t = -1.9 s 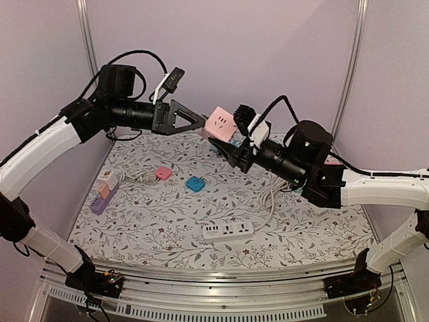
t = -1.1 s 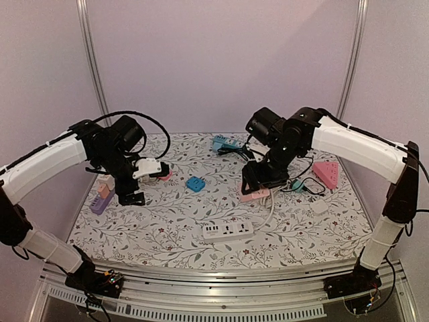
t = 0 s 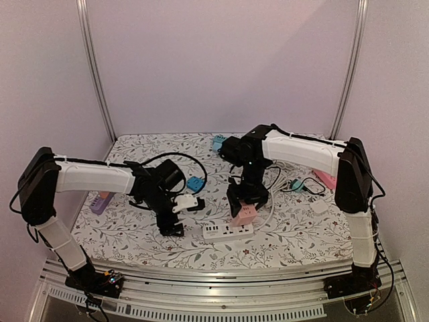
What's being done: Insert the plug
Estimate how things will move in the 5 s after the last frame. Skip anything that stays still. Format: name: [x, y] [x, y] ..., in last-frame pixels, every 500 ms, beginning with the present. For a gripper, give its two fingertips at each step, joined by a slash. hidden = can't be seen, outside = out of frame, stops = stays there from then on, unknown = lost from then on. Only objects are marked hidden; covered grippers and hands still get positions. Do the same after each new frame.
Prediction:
pink cube socket adapter: [244, 213] [248, 218] [251, 223] [251, 219] [238, 204] [225, 200] [226, 196] [226, 192] [227, 192] [231, 196] [238, 206]
robot's left gripper: [178, 215]/[182, 236] [191, 224]/[193, 244] [192, 221]/[194, 241] [199, 197]/[201, 222] [217, 188]/[216, 217] [219, 190]/[218, 213] [218, 190]/[217, 209] [218, 185]/[220, 201] [217, 183]/[221, 199] [213, 183]/[218, 207] [190, 198]/[196, 222]
robot's right gripper: [234, 216]/[251, 213] [239, 220]/[256, 217] [242, 227]/[260, 224] [243, 219]/[262, 218] [227, 203]/[245, 208] [213, 198]/[230, 204] [209, 193]/[233, 202] [214, 180]/[237, 189] [209, 184]/[228, 193] [213, 191]/[229, 197] [237, 203]/[255, 204]

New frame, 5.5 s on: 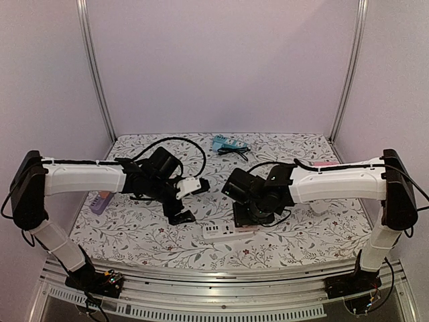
teal charger with black cable: hidden hidden hidden hidden hidden [297, 186] [297, 186] [299, 186] [302, 188] [306, 194] [306, 195]
robot's left gripper: [187, 196]/[194, 220] [188, 197]/[194, 222] [188, 198]/[194, 223] [188, 199]/[194, 223] [188, 200]/[193, 224] [185, 197]/[190, 222] [170, 153]/[184, 169] [168, 161]/[182, 176] [167, 165]/[180, 180] stops
robot's right gripper: [238, 219]/[256, 218] [236, 221]/[254, 219] [235, 226]/[252, 224] [237, 225]/[254, 223] [233, 222]/[256, 217] [237, 219]/[264, 209] [249, 181]/[279, 177] [307, 179]/[324, 181] [293, 178]/[305, 174] [292, 187]/[307, 181] [302, 186]/[317, 180]

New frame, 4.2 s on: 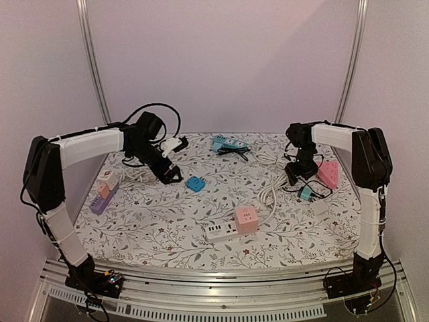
teal charger with black cable: [306, 193] [306, 194] [306, 195] [305, 196] [301, 188] [275, 171] [225, 170] [195, 193] [192, 199] [192, 198] [187, 210]
small white adapter: [319, 207] [319, 208] [319, 209] [317, 216] [315, 222] stops
robot's left gripper: [167, 165]/[180, 181] [167, 165]/[180, 181] [168, 166]/[181, 182] [168, 168]/[180, 184] [167, 170]/[178, 187] [146, 152]/[152, 178] [122, 152]/[113, 193] [173, 184]/[155, 215] [187, 193]/[173, 216] [187, 187]/[176, 209] [183, 173]/[174, 197]
robot's right gripper: [293, 184]/[306, 179] [294, 189]/[309, 182] [303, 195]/[319, 188] [299, 198]/[312, 191] [297, 196]/[305, 193] [273, 166]/[280, 163] [221, 166]/[229, 164] [187, 194]/[194, 190] [183, 203]/[189, 197] [184, 199]/[189, 192] [179, 212]/[182, 204]

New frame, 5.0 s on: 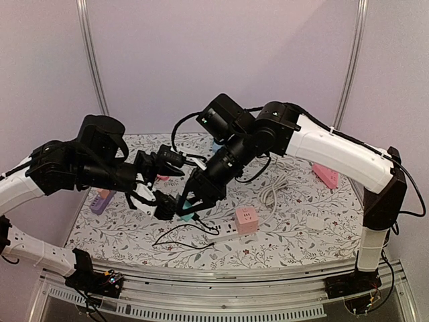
teal charger with black cable: [186, 211] [186, 210] [187, 210] [189, 200] [160, 132] [156, 125] [166, 143] [177, 163] [196, 189] [219, 217] [224, 221]
robot's left gripper: [183, 175]/[173, 199] [185, 191]/[173, 215] [186, 201]/[182, 209] [184, 196]/[182, 205] [146, 115]/[149, 122] [147, 120]/[149, 125] [147, 121]/[148, 126] [144, 130]/[144, 159] [130, 185]/[133, 220] [129, 199]/[135, 231] [141, 201]/[146, 230]
robot's right gripper: [179, 212]/[182, 204] [181, 210]/[184, 203] [183, 211]/[185, 203] [189, 194]/[201, 174] [209, 110]/[222, 121] [153, 119]/[162, 131] [152, 119]/[155, 124] [158, 135]/[161, 138] [198, 195]/[198, 189] [222, 227]/[220, 220] [223, 225]/[221, 219]

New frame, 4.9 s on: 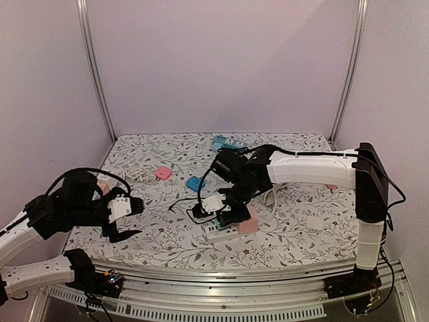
teal charger with black cable: [223, 221] [226, 223] [229, 225] [230, 226] [232, 225] stops
robot's left gripper: [136, 202]/[141, 232] [173, 208]/[176, 235] [177, 207]/[181, 232] [176, 208]/[181, 232] [177, 209]/[182, 233] [177, 209]/[182, 233] [184, 210]/[187, 237] [226, 212]/[227, 238] [236, 218]/[238, 233] [238, 211]/[240, 231] [233, 215]/[236, 233]
robot's right gripper: [222, 225]/[220, 219] [225, 225]/[223, 218] [229, 229]/[227, 222] [228, 229]/[226, 222] [228, 231]/[227, 219] [229, 237]/[225, 210] [232, 225]/[230, 195] [254, 195]/[272, 176] [265, 205]/[284, 187] stops

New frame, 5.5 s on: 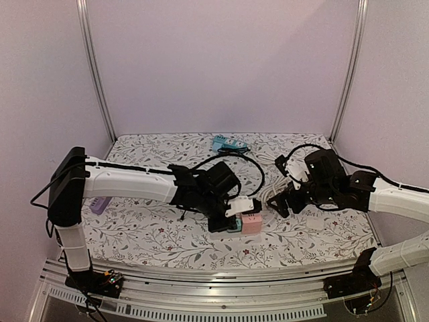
pink cube socket adapter: [251, 221] [255, 220] [257, 220] [256, 220] [256, 220] [256, 219] [256, 219] [256, 219] [256, 219] [257, 219] [270, 213]
teal charger with black cable: [234, 225] [238, 224] [240, 224] [239, 224] [239, 225] [239, 225] [239, 225] [239, 225] [239, 225] [240, 224] [253, 216]
white power strip: [234, 230] [238, 229] [240, 229] [239, 229] [239, 229] [239, 229] [239, 229] [239, 229] [239, 229] [240, 228] [253, 221]
robot's left gripper: [234, 221]/[234, 227] [238, 220]/[239, 226] [239, 221]/[240, 226] [237, 224]/[238, 229] [234, 215]/[235, 238] [234, 199]/[233, 228] [193, 159]/[198, 188] [138, 159]/[147, 187] [119, 170]/[130, 198] stops
robot's right gripper: [268, 202]/[289, 186] [268, 204]/[285, 197] [266, 210]/[277, 211] [265, 210]/[276, 211] [262, 209]/[273, 211] [262, 198]/[276, 198] [248, 234]/[251, 207] [248, 230]/[243, 199] [256, 229]/[248, 206] [251, 228]/[247, 211] [261, 220]/[262, 203]

